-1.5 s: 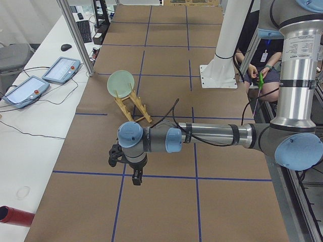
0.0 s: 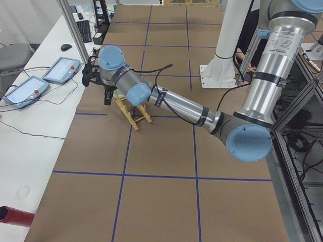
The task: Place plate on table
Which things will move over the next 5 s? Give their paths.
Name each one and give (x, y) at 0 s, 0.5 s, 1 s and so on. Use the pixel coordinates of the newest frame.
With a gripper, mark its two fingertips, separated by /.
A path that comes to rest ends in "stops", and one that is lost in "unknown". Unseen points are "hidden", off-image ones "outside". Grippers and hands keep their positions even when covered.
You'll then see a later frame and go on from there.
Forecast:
pale green plate: (121, 84) (121, 84) (121, 84) (121, 84) (121, 84) (121, 83) (117, 75) (110, 66) (124, 62) (140, 60) (150, 71)
black robot gripper: (107, 105)/(108, 102) (112, 93)/(114, 91) (118, 83)/(120, 80) (120, 81)/(122, 78) (120, 82)/(121, 79) (118, 80)/(120, 78) (114, 75)/(116, 73) (109, 69)/(111, 67) (124, 60)/(125, 58) (142, 50)/(143, 48) (153, 61)/(153, 59)

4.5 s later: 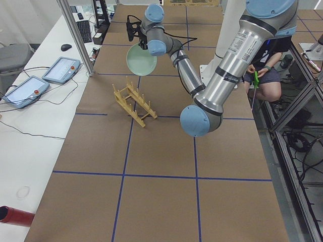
pale green plate: (141, 59) (150, 71) (159, 83) (162, 89) (163, 91) stops
black robot gripper: (144, 49)/(144, 47) (153, 62)/(154, 60) (163, 75)/(164, 73) (166, 80)/(167, 79) (165, 78)/(166, 76) (154, 88)/(154, 87) (138, 110)/(137, 108) (122, 131)/(119, 129) (125, 149)/(122, 147) (130, 166)/(130, 163) (136, 183)/(137, 180)

